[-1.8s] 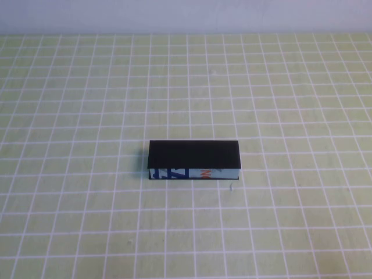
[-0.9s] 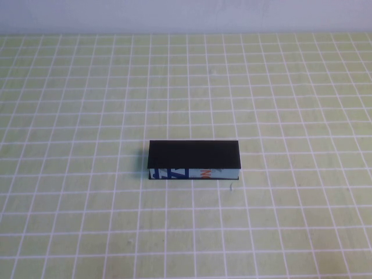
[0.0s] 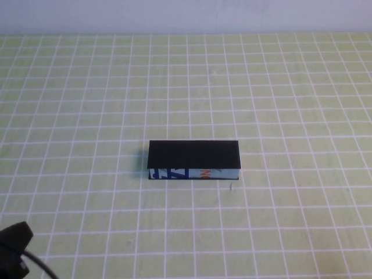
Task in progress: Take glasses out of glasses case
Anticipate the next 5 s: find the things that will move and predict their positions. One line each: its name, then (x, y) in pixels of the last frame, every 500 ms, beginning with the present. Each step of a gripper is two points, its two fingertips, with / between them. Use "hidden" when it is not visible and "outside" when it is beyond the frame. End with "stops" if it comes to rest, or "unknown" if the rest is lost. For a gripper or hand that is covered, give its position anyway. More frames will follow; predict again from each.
robot's left gripper: (20, 233)/(20, 233) (71, 151)/(72, 151) (148, 114)/(148, 114) (165, 135)/(165, 135) (164, 142)/(164, 142) (158, 143)/(158, 143) (158, 144)/(158, 144) stops
robot's right gripper: outside outside outside outside outside outside (276, 157)/(276, 157) (205, 172)/(205, 171) (198, 182)/(199, 167) (196, 180)/(197, 165) (196, 179)/(197, 164)

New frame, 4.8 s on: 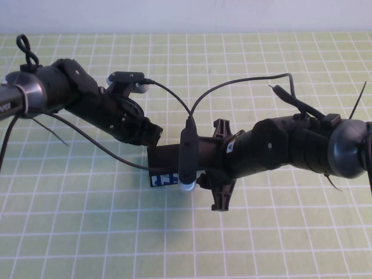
black glasses case with printed side: (195, 162) (195, 162) (194, 162) (191, 160) (189, 159) stops
robot's left gripper: (155, 143)/(155, 143) (155, 143)/(155, 143) (155, 143)/(155, 143) (155, 143)/(155, 143) (155, 141)/(155, 141) (137, 104)/(137, 104) (157, 159)/(157, 159) (163, 150)/(163, 150) (157, 151)/(157, 151) stops
robot's right gripper: (196, 181)/(197, 166) (195, 175)/(196, 160) (197, 174)/(198, 160) (193, 171)/(193, 160) (191, 160)/(191, 158) (189, 144)/(190, 143) (191, 141)/(192, 141) (191, 141)/(191, 141) (187, 137)/(191, 128) (179, 172)/(180, 172) (191, 152)/(191, 152)

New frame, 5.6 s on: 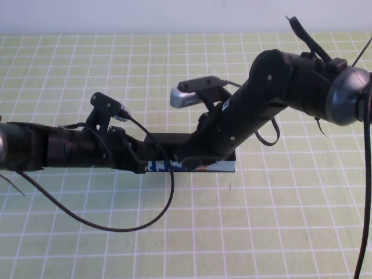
black glasses case with printed side: (190, 153) (190, 152) (190, 144) (190, 142) (191, 146) (190, 147) (190, 139) stops
robot's left gripper: (158, 152)/(158, 152) (158, 152)/(158, 152) (158, 153)/(158, 153) (158, 153)/(158, 153) (158, 153)/(158, 153) (158, 154)/(158, 154) (152, 144)/(152, 144) (137, 140)/(137, 140) stops
robot's right gripper: (188, 164)/(188, 164) (194, 150)/(194, 150) (189, 132)/(189, 132) (195, 114)/(195, 114) (187, 125)/(187, 125) (187, 124)/(187, 124) (182, 113)/(182, 113) (193, 132)/(193, 132) (186, 154)/(188, 143) (187, 155)/(189, 144) (186, 158)/(188, 145)

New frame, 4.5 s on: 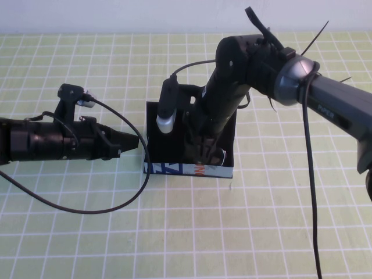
black-framed glasses: (190, 155) (190, 154) (190, 154) (190, 154) (190, 154) (190, 153) (191, 149) (194, 133) (235, 107) (265, 112) (271, 142)
robot's left gripper: (137, 141)/(137, 141) (137, 141)/(137, 141) (137, 141)/(137, 141) (137, 141)/(137, 141) (137, 142)/(137, 142) (137, 142)/(137, 142) (137, 142)/(137, 142) (138, 142)/(138, 142) (140, 136)/(140, 136) (139, 132)/(139, 132) (138, 133)/(138, 133)
robot's right gripper: (187, 155)/(189, 144) (186, 158)/(188, 145) (187, 150)/(189, 136) (186, 155)/(188, 139) (187, 158)/(189, 141) (188, 158)/(190, 144) (189, 153)/(190, 150) (191, 142)/(192, 141) (215, 104)/(216, 103) (288, 128)/(289, 127) (273, 160)/(275, 160)

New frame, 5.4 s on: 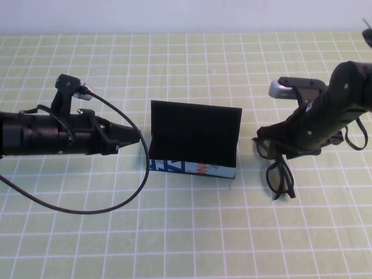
robot's left gripper: (138, 135)/(138, 135) (132, 112)/(132, 112) (89, 74)/(89, 74) (1, 174)/(1, 174) outside outside outside outside outside outside outside
robot's right gripper: (269, 155)/(284, 156) (312, 135)/(313, 135) outside outside outside outside outside outside outside stops

